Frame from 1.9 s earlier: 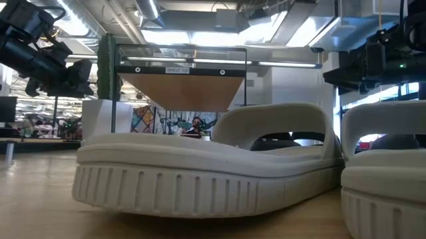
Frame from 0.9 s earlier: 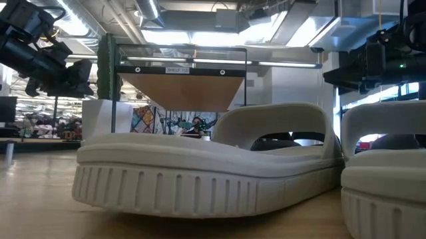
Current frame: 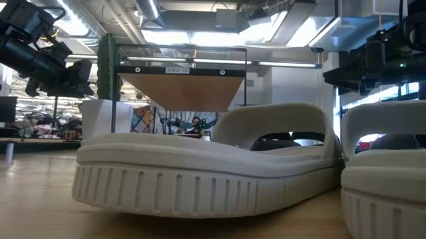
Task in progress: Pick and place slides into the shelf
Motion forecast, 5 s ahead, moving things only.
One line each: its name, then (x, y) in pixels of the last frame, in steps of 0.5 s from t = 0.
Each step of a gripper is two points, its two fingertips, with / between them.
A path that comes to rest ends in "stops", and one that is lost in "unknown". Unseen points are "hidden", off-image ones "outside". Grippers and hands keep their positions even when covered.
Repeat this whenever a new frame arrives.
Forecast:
black slide sandal: (311, 146) (311, 146) (311, 146) (311, 146) (311, 146) (311, 146) (311, 146) (311, 146) (311, 146) (312, 145) (314, 109)
robot's right gripper: (323, 76)/(324, 81) (323, 75)/(323, 79) (323, 55)/(322, 60) (318, 63)/(317, 67) (315, 70)/(314, 74) (314, 92)/(312, 95) (310, 91)/(307, 93) (321, 125)/(317, 124) (316, 143)/(315, 137) (313, 138)/(313, 137) (311, 110)/(311, 110)

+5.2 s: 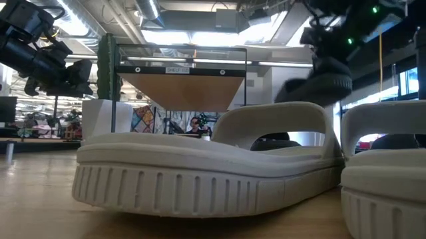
black slide sandal: (314, 87) (290, 58) (280, 52) (271, 46) (252, 32) (224, 49) (214, 53) (214, 56) (207, 64) (208, 70) (208, 72)
robot's right gripper: (300, 87)/(300, 87) (268, 51)/(268, 51) (260, 38)/(260, 37) (262, 40)/(262, 39) (247, 20)/(247, 20) (217, 45)/(217, 45) (210, 42)/(210, 42) (212, 45)/(212, 45) (205, 59)/(205, 58) (197, 67)/(197, 67) (197, 69)/(197, 68)

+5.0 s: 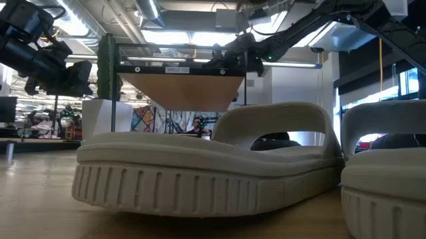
robot's right gripper: (197, 69)/(197, 68) (197, 71)/(197, 70) (195, 77)/(195, 76) (194, 75)/(194, 74) (194, 76)/(193, 73) (194, 77)/(193, 73) (193, 76)/(192, 72) (193, 75)/(191, 71) (192, 80)/(190, 73) (189, 83)/(187, 75) (191, 87)/(189, 80)

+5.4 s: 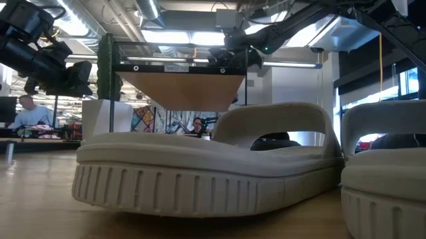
robot's right gripper: (196, 88)/(194, 83) (202, 81)/(200, 76) (216, 81)/(211, 82) (219, 86)/(215, 88) (222, 89)/(219, 90) (224, 91)/(221, 92) (223, 91)/(221, 92) (223, 92)/(221, 92) (202, 74)/(200, 76) (209, 83)/(206, 86) (219, 80)/(217, 82)

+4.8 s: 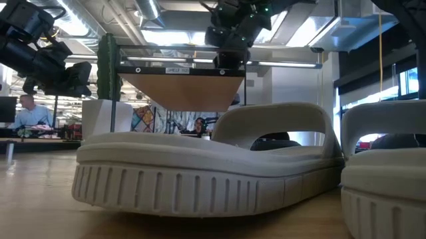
black slide sandal: (273, 146) (273, 146) (273, 146) (273, 146) (273, 146) (273, 145) (272, 140) (269, 90) (249, 42) (226, 38) (207, 55)
robot's right gripper: (211, 86)/(209, 86) (243, 86)/(241, 90) (264, 107)/(263, 107) (266, 116)/(263, 112) (271, 135)/(269, 126) (269, 135)/(268, 131) (269, 129)/(269, 128) (273, 78)/(274, 78) (239, 26)/(239, 26) (208, 24)/(208, 23) (192, 54)/(192, 53)

